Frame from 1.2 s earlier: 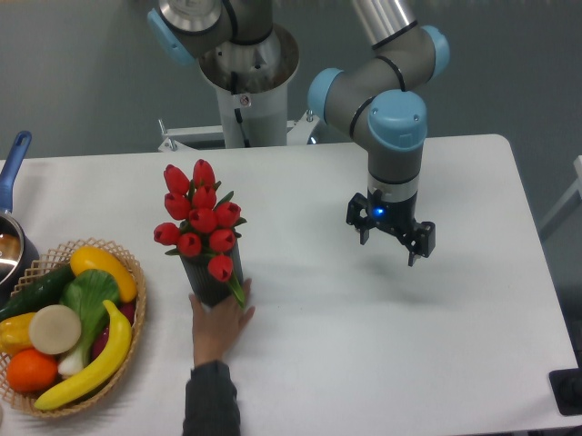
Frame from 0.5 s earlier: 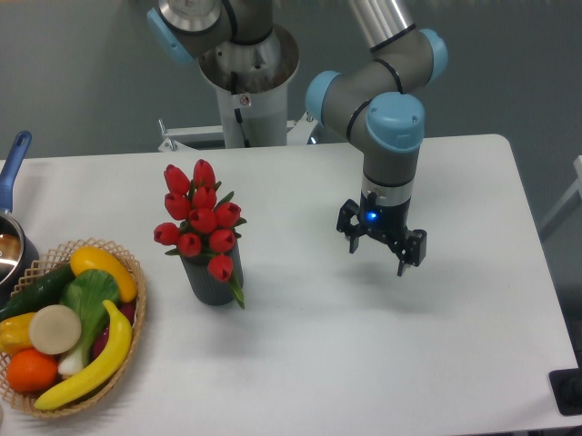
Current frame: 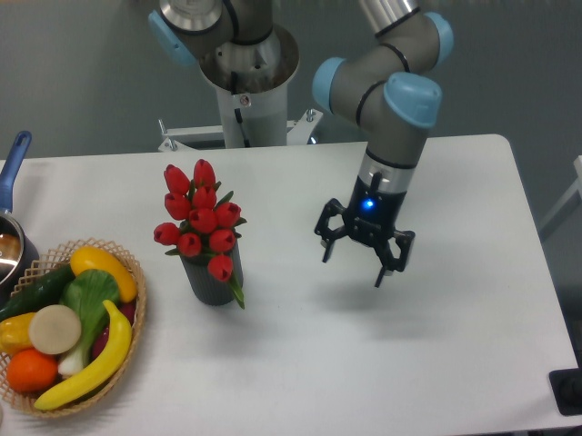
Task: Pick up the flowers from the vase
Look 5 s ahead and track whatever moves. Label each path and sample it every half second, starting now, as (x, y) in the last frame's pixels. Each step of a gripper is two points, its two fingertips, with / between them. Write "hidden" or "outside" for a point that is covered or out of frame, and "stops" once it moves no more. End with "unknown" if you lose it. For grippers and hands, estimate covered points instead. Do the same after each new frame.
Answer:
red tulip bouquet: (203, 227) (203, 227) (203, 227) (203, 227) (200, 226) (195, 216) (203, 200) (232, 183) (275, 159) (326, 167) (387, 217)
gripper: (376, 284)/(327, 262) (307, 251)/(261, 220) (278, 238)/(235, 206) (237, 253)/(199, 215) (211, 250)/(190, 226) (201, 237)/(201, 237) (202, 221)/(202, 221) (216, 213)/(216, 213) (248, 188)/(248, 188) (292, 176)/(292, 176) (377, 238)/(377, 238)

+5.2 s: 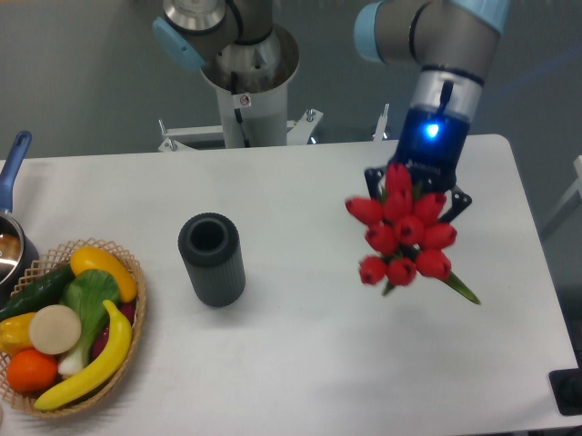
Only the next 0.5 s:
red tulip bouquet: (407, 233) (422, 277)
gripper: (399, 256)/(399, 256) (426, 276)/(426, 276)

